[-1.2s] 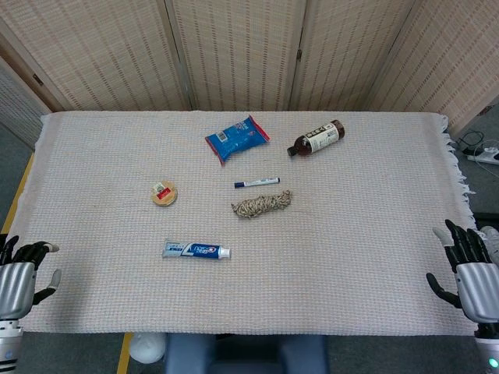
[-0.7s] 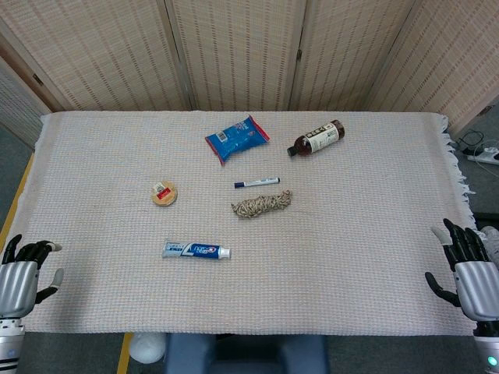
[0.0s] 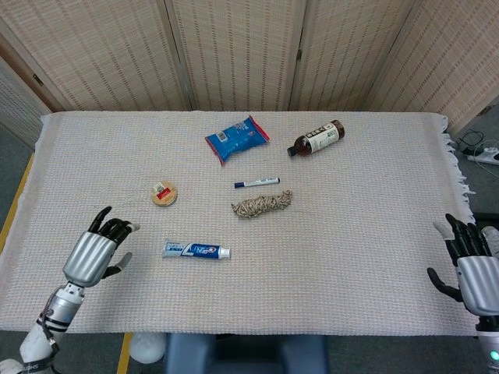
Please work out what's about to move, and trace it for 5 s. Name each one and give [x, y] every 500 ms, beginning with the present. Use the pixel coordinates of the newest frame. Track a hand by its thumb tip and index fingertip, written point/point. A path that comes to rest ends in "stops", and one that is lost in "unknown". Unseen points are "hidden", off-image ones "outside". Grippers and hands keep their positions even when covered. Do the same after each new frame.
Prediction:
blue and white toothpaste tube: [196, 250] [196, 250] [196, 250] [196, 251] [197, 250] [202, 248] [213, 250] [222, 252] [227, 255] stops
left hand: [131, 253]/[140, 227] [179, 263]/[196, 235] [190, 259]/[200, 237] [193, 259]/[200, 241] [196, 258]/[200, 241] [202, 257]/[204, 239] [214, 257]/[216, 239] [224, 259]/[226, 240] [228, 263]/[230, 243] stops
right hand: [429, 269]/[434, 223] [431, 268]/[436, 222] [431, 268]/[437, 223] [432, 269]/[437, 224] [429, 269]/[435, 223] [404, 267]/[402, 222] [341, 265]/[324, 224] [289, 265]/[264, 228] [264, 260]/[237, 224] [262, 257]/[235, 220] [262, 253]/[236, 215]

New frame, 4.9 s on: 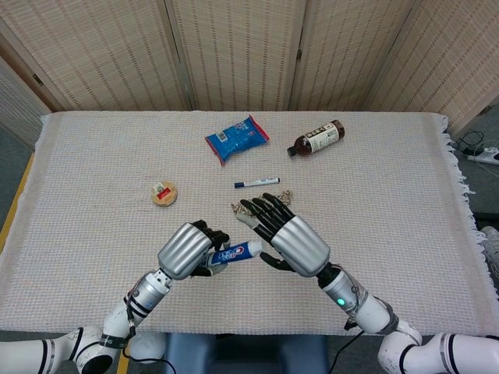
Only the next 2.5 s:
blue and white toothpaste tube: [225, 256] [222, 255] [216, 253] [207, 248] stops
left hand: [227, 264]/[228, 245] [225, 263]/[226, 244] [218, 260]/[220, 242] [207, 255]/[210, 238] [204, 254]/[215, 236] [174, 235]/[185, 205]
right hand: [261, 254]/[235, 216] [264, 249]/[239, 210] [279, 245]/[255, 207] [304, 239]/[287, 199] [338, 235]/[327, 192] [373, 240]/[364, 197]

